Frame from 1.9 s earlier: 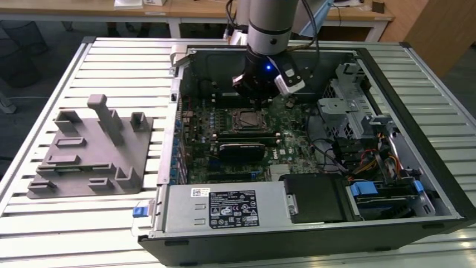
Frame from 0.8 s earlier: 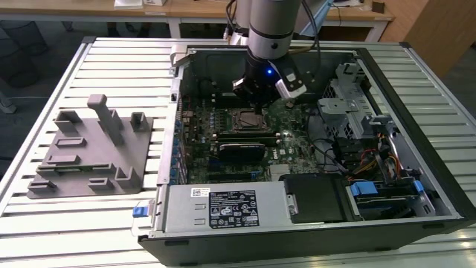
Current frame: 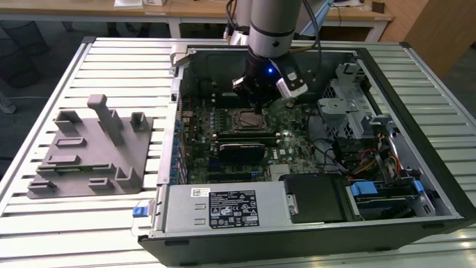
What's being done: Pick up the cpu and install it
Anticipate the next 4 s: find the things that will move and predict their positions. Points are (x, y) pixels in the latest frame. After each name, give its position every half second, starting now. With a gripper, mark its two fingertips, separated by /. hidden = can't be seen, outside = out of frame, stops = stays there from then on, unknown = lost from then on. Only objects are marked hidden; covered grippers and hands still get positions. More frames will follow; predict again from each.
gripper: (256, 115)/(256, 115) (257, 118)/(257, 118) (257, 120)/(257, 121) (258, 120)/(257, 120) (257, 124)/(257, 124) (253, 125)/(253, 125) (248, 127)/(248, 127) (246, 128)/(246, 128) (245, 129)/(245, 129)

